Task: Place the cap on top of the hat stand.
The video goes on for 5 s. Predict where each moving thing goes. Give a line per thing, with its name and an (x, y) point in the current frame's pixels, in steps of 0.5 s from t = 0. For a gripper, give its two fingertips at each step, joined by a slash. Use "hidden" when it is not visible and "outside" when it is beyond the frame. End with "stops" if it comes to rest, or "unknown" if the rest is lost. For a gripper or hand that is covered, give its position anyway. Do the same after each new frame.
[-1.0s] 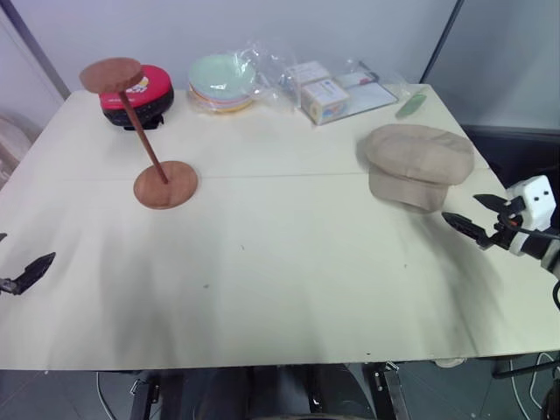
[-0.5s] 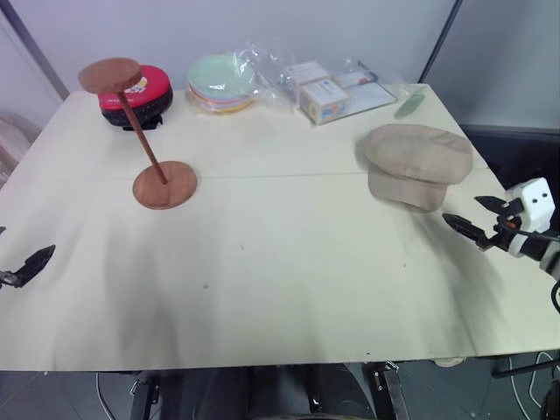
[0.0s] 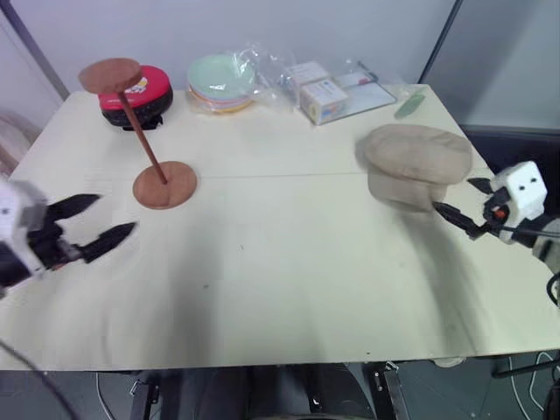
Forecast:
beige cap: (417, 164) (417, 164) (408, 159) (360, 105) (144, 22) (82, 58) (81, 103) (86, 113) (90, 115) (98, 113) (101, 108)
left gripper: (101, 196)/(137, 223) (216, 191)/(236, 230) (220, 185)/(241, 223) (151, 166)/(186, 193) (27, 141)/(62, 168) (0, 143)/(32, 174) (0, 151)/(45, 186) (94, 156)/(142, 192) (129, 162)/(165, 200) (139, 159)/(151, 186) (134, 160)/(137, 167)
right gripper: (466, 179)/(431, 202) (420, 181)/(398, 199) (402, 182)/(396, 189) (367, 124)/(365, 131) (195, 25)/(194, 34) (131, 55)/(134, 78) (117, 89)/(123, 134) (210, 140)/(208, 182) (297, 141)/(286, 184) (316, 134)/(309, 170) (323, 128)/(316, 165)

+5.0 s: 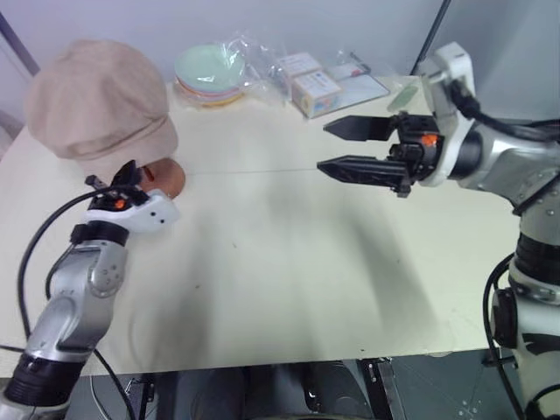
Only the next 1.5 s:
beige cap: (101, 108) (117, 112) (102, 112) (109, 112)
left gripper: (134, 160)/(137, 167) (110, 177)/(111, 186) (87, 171)/(89, 182) (87, 189)/(114, 228)
right gripper: (323, 128)/(316, 165) (329, 124)/(322, 161) (330, 124)/(323, 161) (332, 120)/(323, 156)

